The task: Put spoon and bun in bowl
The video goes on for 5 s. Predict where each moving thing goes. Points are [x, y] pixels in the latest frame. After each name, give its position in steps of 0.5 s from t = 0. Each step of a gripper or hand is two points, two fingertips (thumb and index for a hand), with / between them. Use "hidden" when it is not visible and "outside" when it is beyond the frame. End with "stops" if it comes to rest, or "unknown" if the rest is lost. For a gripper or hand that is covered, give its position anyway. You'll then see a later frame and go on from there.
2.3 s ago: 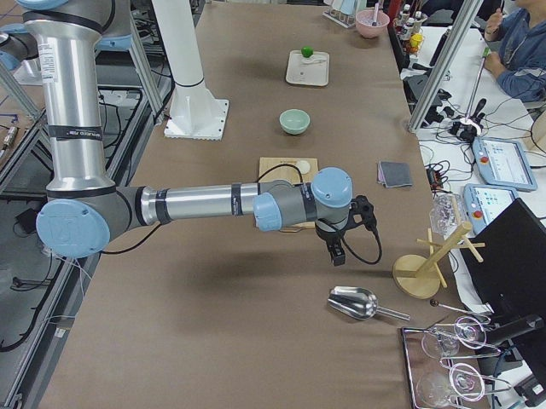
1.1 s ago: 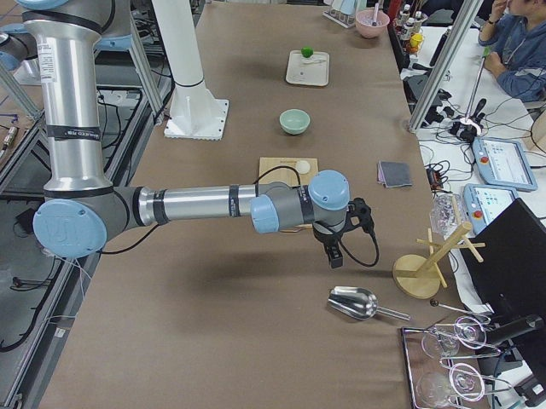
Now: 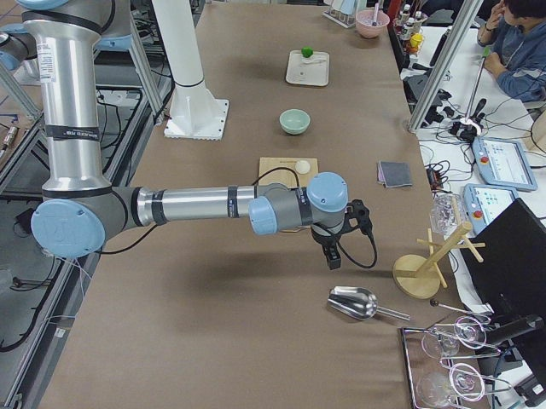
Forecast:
hand on the left: [502, 6]/[503, 2] [503, 8]/[504, 4] [503, 8]/[505, 4] [503, 8]/[505, 4] [503, 7]/[504, 5] [501, 7]/[503, 8] [500, 7]/[501, 10] stops
robot's left gripper: outside outside [317, 5]/[318, 11] [319, 28]/[322, 35] [320, 44]/[324, 52] [318, 50]/[322, 58] [318, 54]/[321, 61] [316, 56]/[319, 61] stops
robot's right gripper: [321, 235]/[331, 263] [321, 231]/[331, 259] [320, 213]/[328, 240] [314, 189]/[320, 214] [310, 180]/[317, 203] [309, 168]/[314, 189] [306, 160]/[311, 180] [307, 155]/[311, 175] [306, 153]/[310, 173] [306, 151]/[309, 171] [306, 148]/[309, 167]

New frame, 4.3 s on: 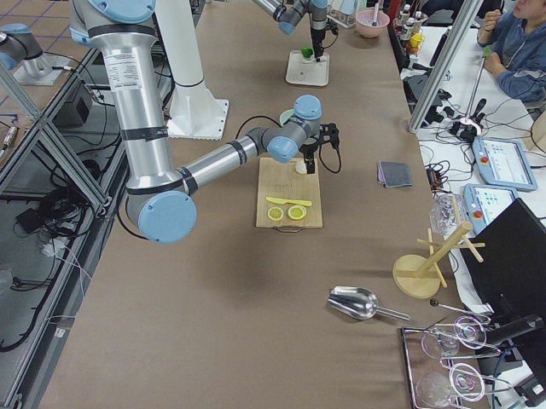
white bun: [302, 167] [302, 167] [302, 167] [302, 167] [302, 167] [304, 161] [307, 154] [306, 146] [302, 136] [297, 126] [298, 125]
white spoon: [314, 60] [314, 60] [313, 65] [311, 83] [309, 101] hidden hidden hidden hidden [301, 119] [301, 119]
hand on the left: [498, 10]/[500, 14] [498, 9]/[500, 13] [498, 9]/[500, 12] [498, 9]/[500, 12] [498, 9]/[500, 13] [498, 9]/[500, 13] [498, 9]/[500, 13] [495, 15]/[496, 20] [487, 29]/[485, 34] [480, 43]/[475, 48] [474, 48]/[468, 52]
robot's left gripper: [314, 58]/[316, 62] [316, 59]/[316, 60] [317, 66]/[318, 66] [312, 86]/[313, 86] [308, 103]/[308, 103] [308, 109]/[308, 109] [307, 113]/[308, 114] [305, 103]/[311, 109] [311, 67]/[316, 72] [315, 51]/[319, 55] [316, 47]/[320, 51]
robot's right gripper: [306, 152]/[309, 172] [306, 150]/[310, 170] [304, 147]/[307, 166] [302, 153]/[306, 169] [303, 159]/[305, 170] [303, 163]/[304, 168] [305, 157]/[306, 159] [311, 139]/[311, 141] [308, 122]/[308, 124] [299, 112]/[299, 119] [299, 106]/[300, 123]

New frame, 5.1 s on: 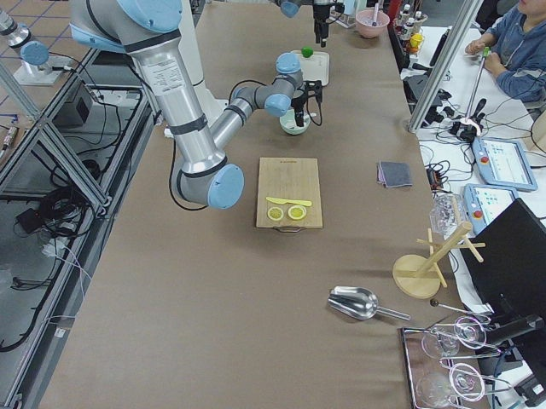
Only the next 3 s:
robot's left gripper: [317, 44]/[322, 48] [321, 23]/[324, 28] outside/[321, 3] outside outside stops
robot's right gripper: [302, 109]/[302, 127] [318, 148]/[323, 167] [330, 202]/[339, 226] [334, 233]/[345, 260] [337, 236]/[348, 264] stops

